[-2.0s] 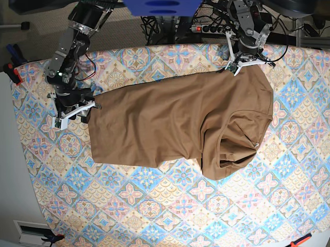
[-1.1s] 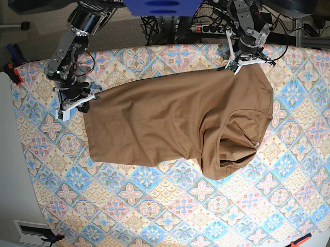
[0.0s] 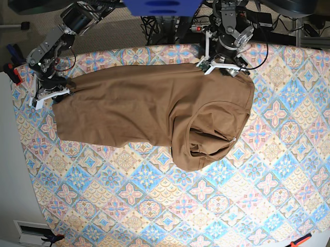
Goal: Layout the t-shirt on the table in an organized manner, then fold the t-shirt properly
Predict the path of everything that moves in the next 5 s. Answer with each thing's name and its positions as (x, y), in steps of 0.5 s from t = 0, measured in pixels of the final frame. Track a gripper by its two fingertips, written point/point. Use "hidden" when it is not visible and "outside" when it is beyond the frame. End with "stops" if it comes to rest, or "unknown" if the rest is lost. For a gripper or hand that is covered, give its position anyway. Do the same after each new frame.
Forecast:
brown t-shirt: (162, 109) (162, 109) (164, 107) (165, 107) (167, 106) (167, 109) (169, 122) (172, 135) (170, 134) (169, 133) (168, 133)
robot's left gripper: (222, 78)/(208, 67) (233, 107)/(215, 99) (276, 113)/(258, 106) (270, 110)/(252, 104) (266, 94)/(266, 94) (273, 82)/(273, 82) (284, 140)/(284, 140) (268, 159)/(268, 159) (243, 150)/(240, 149) (251, 149)/(235, 143) (240, 121)/(225, 114)
robot's right gripper: (62, 92)/(62, 92) (62, 92)/(62, 92) (62, 92)/(62, 92) (62, 92)/(62, 92) (62, 91)/(62, 91) (61, 92)/(61, 92) (57, 118)/(57, 118) (64, 142)/(64, 142) (82, 147)/(79, 146) (72, 170)/(64, 169) (72, 151)/(64, 150)

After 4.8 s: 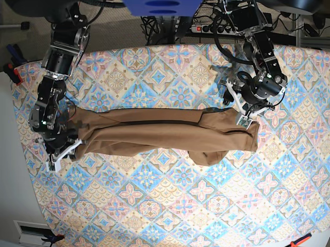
brown t-shirt: (168, 133) (168, 133) (167, 133) (166, 132) (177, 124) (189, 117) (189, 117) (190, 117) (190, 117) (187, 120) (167, 138)
robot's left gripper: (241, 116)/(226, 110) (225, 132)/(210, 123) (216, 125)/(209, 121) (220, 139)/(220, 139) (237, 91)/(237, 91) (240, 76)/(240, 75) (240, 75)/(239, 75) (240, 76)/(239, 76) (240, 78)/(240, 77) (240, 78)/(240, 78) (249, 125)/(248, 124)
robot's right gripper: (74, 150)/(66, 149) (70, 156)/(62, 155) (61, 141)/(54, 139) (65, 137)/(58, 135) (65, 135)/(58, 133) (82, 130)/(74, 130) (113, 153)/(106, 155) (111, 145)/(104, 146) (118, 136)/(111, 137) (106, 142)/(105, 142) (65, 155)/(64, 155)

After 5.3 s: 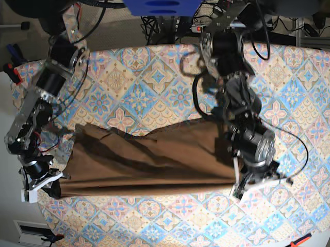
brown t-shirt: (157, 162) (154, 187) (152, 219) (166, 170) (174, 149) (179, 147) stops
robot's left gripper: (262, 180)/(261, 180) (253, 234)/(253, 234) outside (250, 142)/(250, 141) (244, 99)/(244, 99) stops
robot's right gripper: (58, 183)/(57, 183) (57, 199)/(56, 199) (53, 226)/(53, 226) (63, 154)/(62, 154) (74, 137)/(74, 137) (100, 139)/(97, 139) (92, 173)/(79, 174) (75, 118)/(64, 114) (95, 104)/(86, 99) (101, 100)/(92, 95) (117, 97)/(114, 95)

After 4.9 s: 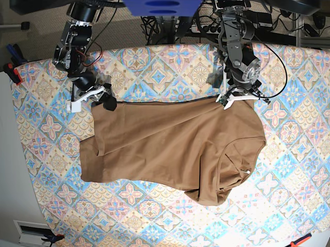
brown t-shirt: (179, 146) (174, 145) (162, 168) (162, 199) (161, 230) (165, 238) (145, 163) (135, 158) (132, 176) (129, 211) (144, 210)
robot's left gripper: (242, 99)/(241, 98) (239, 111)/(239, 111) (245, 177)/(245, 176) outside outside outside (260, 190)/(260, 190) (232, 180)/(232, 180) (231, 228)/(230, 228) outside outside
robot's right gripper: (117, 100)/(110, 97) (108, 95)/(108, 95) (74, 163)/(74, 163) (59, 199)/(59, 198) outside outside (58, 171)/(58, 171) (41, 172)/(40, 172) (36, 186)/(36, 186) (20, 230)/(20, 230) outside

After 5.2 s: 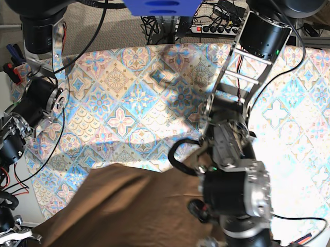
brown t-shirt: (150, 209) (140, 211) (138, 201) (133, 191) (136, 183) (151, 176) (157, 175) stops
robot's left gripper: outside outside outside (241, 228)/(241, 228) (236, 238)/(235, 238) (232, 209)/(231, 209) (246, 204)/(232, 201) (246, 212)/(231, 209) (232, 146)/(219, 138) (241, 134)/(224, 128) (220, 141)/(210, 138)
robot's right gripper: outside (33, 236)/(32, 236) (36, 231)/(36, 231) (22, 223)/(22, 223) (38, 239)/(38, 239) (82, 224)/(82, 224) (103, 222)/(88, 224) (78, 194)/(64, 191) (64, 162)/(51, 158) (65, 157)/(52, 153) (67, 154)/(53, 151)

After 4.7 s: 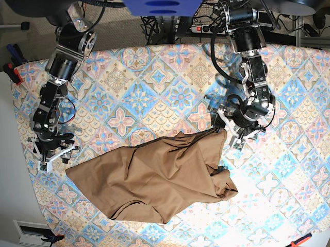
brown t-shirt: (158, 175) (156, 177) (158, 171) (160, 169) (160, 169) (159, 169) (158, 171) (154, 177) (163, 173) (174, 157) (180, 146)
robot's left gripper: (237, 141)/(220, 135) (207, 142)/(206, 141) (199, 153)/(197, 152) (226, 159)/(225, 159) (226, 159)/(213, 149) (199, 125)/(190, 115) (202, 134)/(193, 126) (197, 146)/(196, 146) (211, 146)/(211, 145) (257, 113)/(257, 113) (257, 114)/(256, 114)
robot's right gripper: (66, 154)/(53, 150) (70, 154)/(56, 152) (71, 154)/(57, 152) (77, 152)/(63, 150) (82, 146)/(68, 144) (82, 140)/(68, 138) (83, 139)/(69, 137) (83, 139)/(70, 137) (87, 139)/(73, 137) (96, 138)/(82, 136) (107, 113)/(93, 114)

